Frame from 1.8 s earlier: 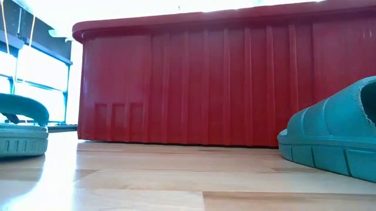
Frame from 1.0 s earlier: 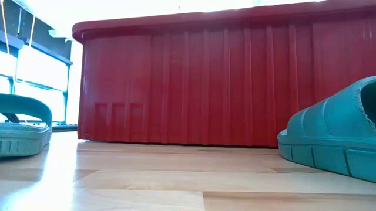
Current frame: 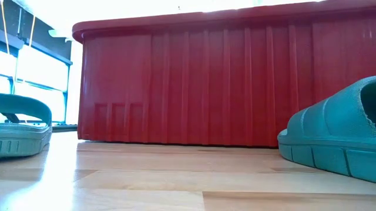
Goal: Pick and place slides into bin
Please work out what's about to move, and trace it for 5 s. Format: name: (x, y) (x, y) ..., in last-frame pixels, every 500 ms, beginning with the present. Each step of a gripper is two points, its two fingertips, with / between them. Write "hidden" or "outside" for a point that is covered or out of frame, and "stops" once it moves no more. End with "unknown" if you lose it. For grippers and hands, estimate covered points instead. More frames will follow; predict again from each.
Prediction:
teal slide sandal: (340, 131) (340, 131) (340, 131) (335, 133) (327, 96) (288, 8) hidden hidden hidden hidden hidden
right gripper: outside outside (361, 38)/(375, 40) (325, 91)/(348, 106) (336, 85)/(351, 103) outside outside (211, 55)/(230, 55) (211, 75)/(235, 75) (224, 83)/(250, 83) (227, 80)/(256, 80)

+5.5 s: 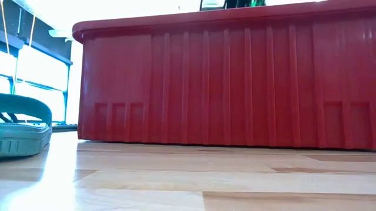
teal slide sandal: (22, 127) (22, 127) (22, 127) (22, 127) (22, 127) (22, 127) (22, 127) (22, 127) (31, 127) stops

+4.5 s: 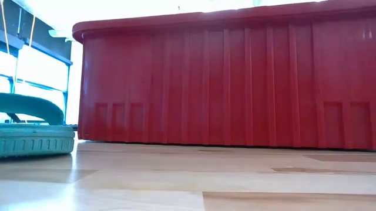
red plastic bin: (231, 79) (231, 79) (231, 79) (231, 78) (231, 77) (231, 77) (231, 76) (231, 76) (231, 76) (226, 76) (223, 76)
right gripper: outside outside outside outside (132, 50)/(150, 50) (158, 38)/(173, 38) (183, 26)/(197, 26) outside outside outside (17, 121)/(27, 122)

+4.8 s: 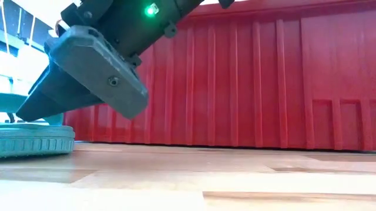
red plastic bin: (224, 76) (222, 77) (220, 77) (220, 77) (220, 77) (220, 77) (220, 77) (218, 77) (215, 77) (212, 77) (209, 77)
right gripper: (18, 115)/(28, 120) (16, 130)/(26, 125) (14, 144)/(24, 130) outside outside outside outside outside outside outside outside

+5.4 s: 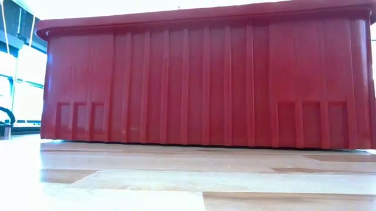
left gripper: outside outside outside outside outside outside (47, 12)/(45, 25) (48, 15)/(46, 28) (48, 19)/(46, 32) (47, 22)/(46, 36) (47, 25)/(46, 40)

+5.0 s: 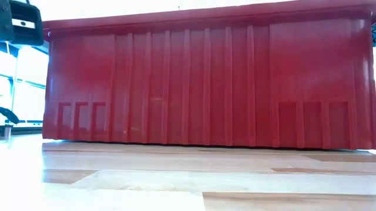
red plastic bin: (210, 77) (208, 77) (206, 76) (203, 75) (199, 77) (199, 72) (197, 77) stops
left gripper: (47, 25)/(46, 40) (49, 25)/(50, 41) (51, 26)/(53, 43) (51, 24)/(54, 41) (49, 21)/(51, 36) (51, 16)/(56, 32) outside outside outside (83, 4)/(82, 14) (104, 2)/(102, 6)
right gripper: outside outside (357, 26)/(356, 46) (354, 26)/(353, 46) (351, 29)/(350, 49) (351, 28)/(351, 49) (350, 32)/(349, 52) outside outside outside outside

